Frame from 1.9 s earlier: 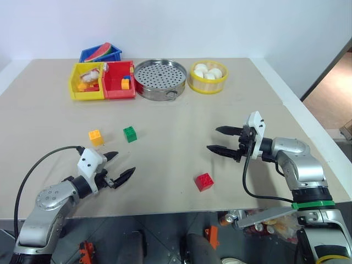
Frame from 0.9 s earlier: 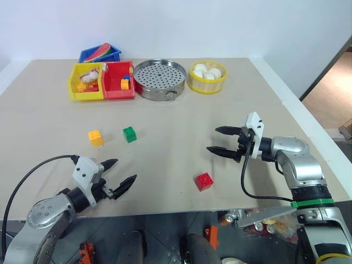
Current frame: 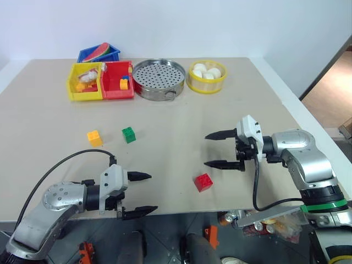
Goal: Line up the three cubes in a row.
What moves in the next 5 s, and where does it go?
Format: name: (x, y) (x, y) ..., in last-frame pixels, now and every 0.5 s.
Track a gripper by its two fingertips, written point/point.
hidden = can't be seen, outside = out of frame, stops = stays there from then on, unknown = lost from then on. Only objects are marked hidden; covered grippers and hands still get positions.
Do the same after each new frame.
red toy cube: (203, 182) (203, 182) (203, 181) (202, 177) (190, 155) (187, 150) stops
left gripper: (152, 177)/(158, 207) (152, 175)/(158, 205) (151, 175)/(158, 204) (149, 176)/(158, 204) (138, 163)/(150, 186) (134, 161)/(147, 183) (129, 145)/(146, 163) (116, 131)/(133, 148) (117, 123)/(130, 139) (119, 128)/(130, 142) (126, 134)/(135, 143)
right gripper: (205, 137)/(203, 163) (196, 158)/(200, 187) (190, 168)/(197, 193) (189, 171)/(193, 187) (179, 152)/(181, 163) (177, 146)/(178, 158) (175, 132)/(175, 151) (175, 121)/(173, 144) (176, 117)/(173, 142) (181, 118)/(177, 143) (184, 118)/(180, 144)

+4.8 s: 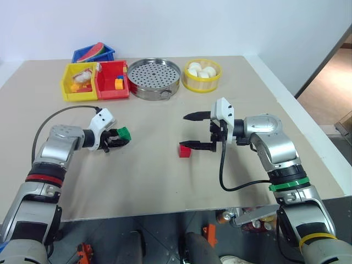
green toy cube: (124, 134) (138, 141) (151, 147) (161, 151) stops
left gripper: (120, 132)/(130, 140) (134, 137)/(142, 147) (148, 143)/(155, 154) (159, 146)/(164, 157) (159, 146)/(164, 158) (159, 146)/(164, 158) (159, 146)/(163, 158) (128, 129)/(143, 138) (97, 111)/(122, 117) (74, 119)/(102, 118) (71, 131)/(97, 128)
right gripper: (183, 118)/(179, 143) (185, 120)/(181, 145) (188, 122)/(184, 146) (190, 124)/(187, 148) (190, 125)/(187, 148) (190, 126)/(187, 148) (190, 127)/(187, 148) (190, 125)/(187, 147) (190, 123)/(187, 145) stops

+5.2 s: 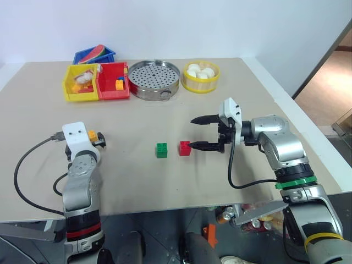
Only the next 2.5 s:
yellow toy cube: (92, 138) (90, 137) (116, 146) (132, 151) (136, 154) (137, 155)
left gripper: (73, 135)/(100, 132) (84, 137)/(96, 137) (111, 143)/(120, 150) (128, 147)/(134, 158) (134, 149)/(138, 161) (135, 149)/(139, 161)

